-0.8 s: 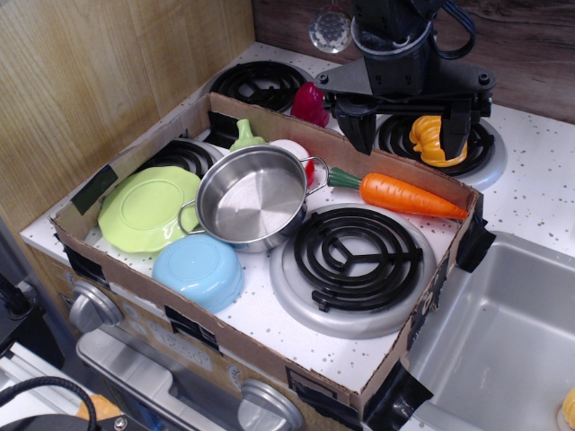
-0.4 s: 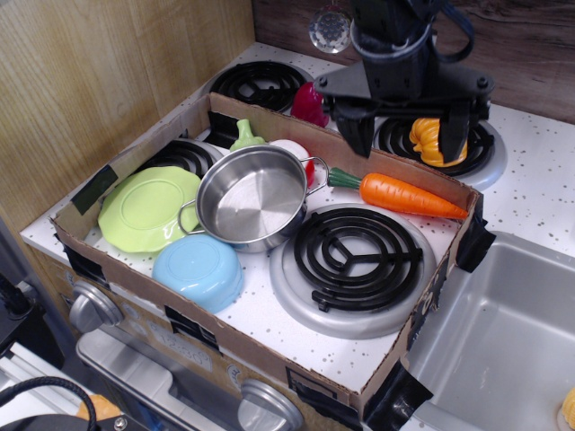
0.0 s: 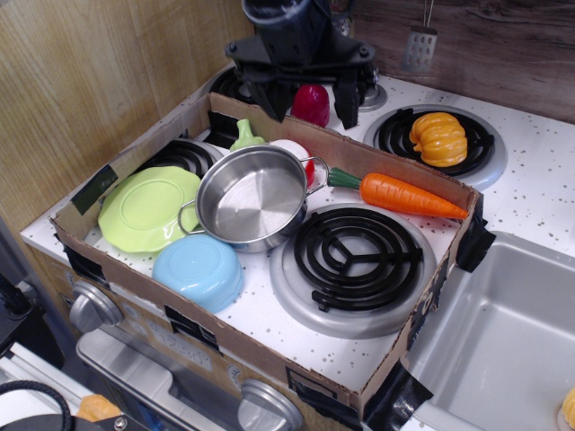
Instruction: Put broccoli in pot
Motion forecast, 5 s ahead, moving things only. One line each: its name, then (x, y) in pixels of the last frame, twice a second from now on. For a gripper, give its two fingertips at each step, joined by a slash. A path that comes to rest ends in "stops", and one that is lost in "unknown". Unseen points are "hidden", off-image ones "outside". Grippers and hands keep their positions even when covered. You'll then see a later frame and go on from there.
green toy broccoli: (247, 140) (247, 140) (247, 140) (247, 140) (247, 140) (247, 140) (248, 142) (247, 144) (234, 98) (229, 60) (246, 102)
black robot gripper: (278, 120)/(349, 127) (240, 103)/(300, 112) (212, 92)/(263, 103) (209, 110)/(254, 121) (212, 132)/(254, 144) (220, 141)/(261, 152) (229, 147)/(264, 156) (234, 150)/(257, 156) (225, 102)/(242, 109) (221, 65)/(242, 74) (229, 108)/(264, 117)

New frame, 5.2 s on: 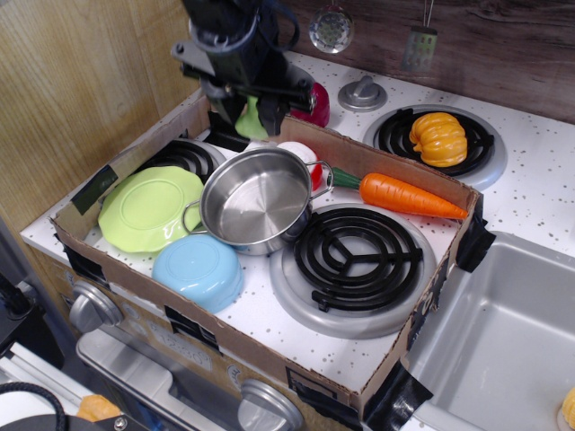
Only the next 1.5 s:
green toy broccoli: (252, 119) (249, 207) (261, 227) (261, 227)
black robot gripper: (233, 125)/(272, 135) (238, 154)/(289, 164) (239, 149)/(292, 159) (239, 149)/(292, 159)

